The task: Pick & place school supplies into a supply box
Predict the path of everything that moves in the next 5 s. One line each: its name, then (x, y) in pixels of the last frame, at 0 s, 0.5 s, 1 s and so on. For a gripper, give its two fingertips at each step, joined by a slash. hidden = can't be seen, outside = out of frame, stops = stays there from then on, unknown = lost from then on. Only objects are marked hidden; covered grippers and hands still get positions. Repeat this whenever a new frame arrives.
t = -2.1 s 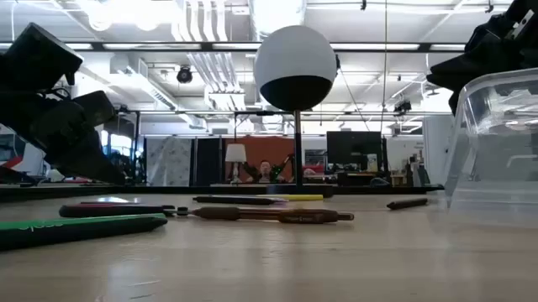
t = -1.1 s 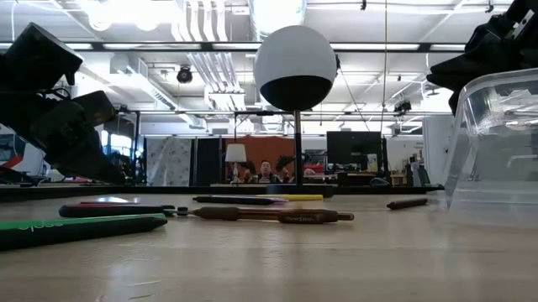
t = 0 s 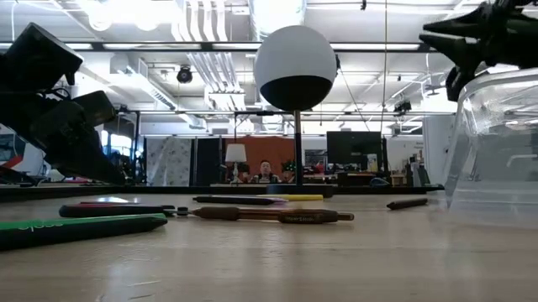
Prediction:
robot's left gripper: (125, 183)/(125, 183) (125, 183)/(125, 183) (146, 152)/(146, 152) (145, 153)/(145, 153) (147, 153)/(147, 153) (147, 153)/(148, 153) (148, 153)/(148, 152) stops
robot's right gripper: (420, 34)/(417, 40) (406, 55)/(406, 60) (394, 78)/(396, 82) (471, 140)/(483, 141) (500, 177)/(504, 171) (533, 168)/(530, 166) outside outside (454, 172)/(454, 173) (522, 166)/(525, 166) (536, 203)/outside

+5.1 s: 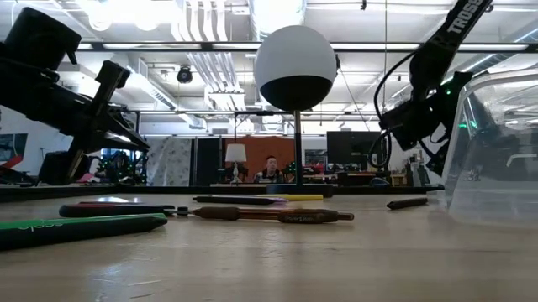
dark gray pen: (408, 203) (396, 203) (387, 204) stops
robot's left gripper: (150, 149)/(150, 149) (150, 149)/(150, 149) (150, 149)/(150, 149) (164, 117)/(164, 116) (230, 88)/(230, 88) (295, 144)/(295, 144) (323, 164)/(323, 164) (318, 176)/(316, 180) (325, 179)/(325, 184) (327, 182)/(327, 186) (323, 193)/(323, 198)
robot's right gripper: (532, 204)/(533, 202) (434, 200)/(436, 200) (407, 176)/(409, 176) (415, 180)/(418, 181) (414, 173)/(414, 173) (411, 170)/(411, 170) (411, 172)/(412, 172) (410, 182)/(410, 182) (416, 192)/(416, 192) (417, 197)/(417, 197) (411, 203)/(411, 203)

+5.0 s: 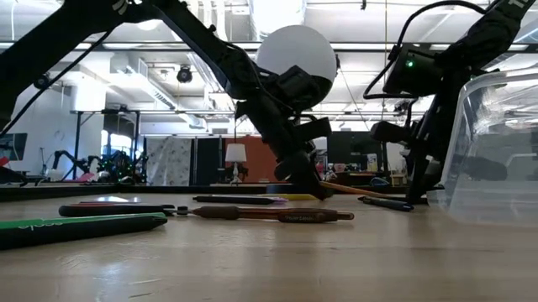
clear plastic supply box: (504, 149) (504, 149) (504, 149) (504, 149) (504, 149) (504, 149) (504, 149) (498, 178) (493, 164) (492, 153) (491, 151)
orange pencil: (356, 191) (356, 191) (355, 192) (360, 175) (402, 108) (458, 51) hidden hidden (498, 218) stops
robot's left gripper: (323, 193)/(323, 198) (323, 191)/(323, 196) (321, 191)/(321, 192) (317, 180)/(316, 180) (358, 127)/(358, 128) (432, 83)/(432, 84) outside (515, 211)/(517, 212) (481, 176)/(494, 179) (324, 125)/(324, 127) (134, 158)/(127, 158)
robot's right gripper: (411, 203)/(411, 203) (412, 203)/(412, 203) (412, 203)/(413, 203) (449, 166)/(450, 166) (450, 158)/(450, 158) (456, 160)/(456, 161) (469, 163)/(470, 163) stops

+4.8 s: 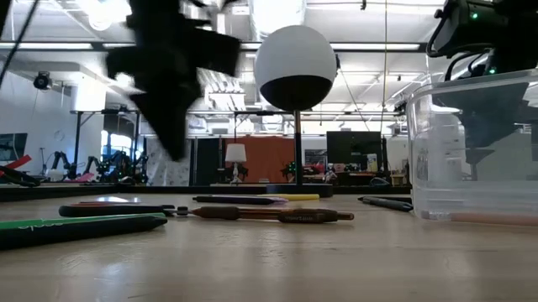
clear plastic supply box: (491, 151) (491, 151) (491, 151) (491, 151) (491, 151) (491, 151) (416, 183) (412, 164) (409, 176) (406, 187) (392, 190)
orange pencil: (496, 219) (496, 219) (496, 219) (496, 219) (496, 219) (496, 219) hidden (367, 96) (407, 151) (446, 205) (447, 227)
black and red scissors: (130, 210) (130, 210) (132, 210) (179, 144) (311, 101) (499, 74) (416, 192) (395, 185) (389, 200) (384, 215) (345, 213)
brown retractable pen: (272, 215) (272, 215) (270, 215) (270, 215) (270, 215) (270, 215) (245, 213) stops
robot's left gripper: (174, 159)/(170, 162) (121, 181)/(110, 181) (109, 224)/(96, 230) (115, 201)/(111, 203) (318, 67)/(318, 64) (484, 91)/(489, 86) (338, 223)/(341, 220) (333, 198)/(339, 193) (321, 149)/(328, 142) (309, 120)/(313, 110) (300, 113)/(303, 102)
robot's right gripper: (471, 162)/(471, 162) (468, 162)/(468, 162) (468, 163)/(469, 163) (459, 157)/(459, 157) (409, 110)/(409, 110) (424, 90)/(425, 90) (440, 104)/(441, 104) (441, 106)/(441, 106) (445, 113)/(445, 113) (473, 128)/(473, 128) outside

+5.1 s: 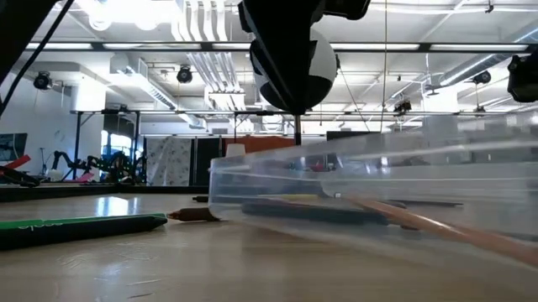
robot's left gripper: (296, 113)/(298, 102) (249, 126)/(245, 116) (249, 126)/(247, 118) (283, 140)/(282, 135) (322, 94)/(342, 79) (382, 60)/(403, 45) (246, 104)/(253, 102) (92, 132)/(115, 137) (44, 183)/(60, 189) (53, 227)/(71, 230) (60, 198)/(80, 196)
robot's right gripper: outside (534, 172)/(535, 172) (509, 155)/(509, 155) (477, 118)/(477, 119) (491, 150)/(491, 150) (502, 172)/(502, 172) (505, 168)/(505, 168) (504, 171)/(504, 171) (505, 169)/(505, 169) (505, 170)/(505, 170) (507, 176)/(507, 176)

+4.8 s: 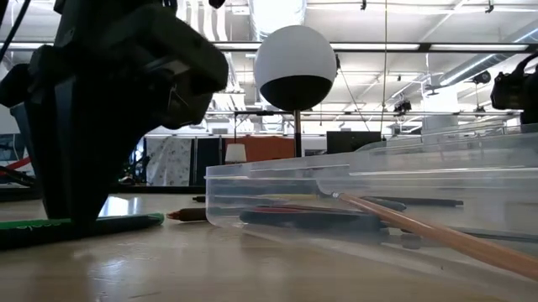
clear plastic supply box: (387, 196) (387, 196) (387, 196) (387, 196) (387, 196) (387, 196) (387, 196) (387, 196) (376, 200) (368, 203) (368, 203)
orange pencil: (444, 235) (444, 235) (444, 235) (444, 235) (444, 235) (444, 235) (444, 235) (444, 235) (428, 245) (417, 252) (417, 252)
black and red scissors: (335, 219) (335, 219) (335, 219) (335, 219) (335, 219) (335, 219) (335, 219) (335, 219) (308, 221) (290, 222) (290, 222)
green marker: (74, 222) (75, 222) (72, 221) (66, 222) (61, 221) (192, 172) (323, 123) (392, 134) (350, 184) (314, 203) (314, 203)
robot's left gripper: (58, 221)/(78, 223) (54, 210)/(72, 210) (39, 234)/(55, 236) (32, 244)/(44, 247) (27, 252)/(28, 253) (238, 40)/(239, 39) (379, 88)/(379, 87) (429, 115)/(430, 114) (311, 208)/(310, 208) (322, 169)/(325, 160) (371, 92)/(392, 49)
robot's right gripper: (506, 174)/(506, 174) (508, 177)/(508, 177) (508, 177)/(508, 177) (509, 177)/(509, 178) (512, 180)/(512, 180) (512, 180)/(512, 180) (514, 180)/(514, 180) (524, 185)/(524, 185) (527, 187)/(527, 187) (508, 183)/(508, 183) (508, 200)/(508, 200)

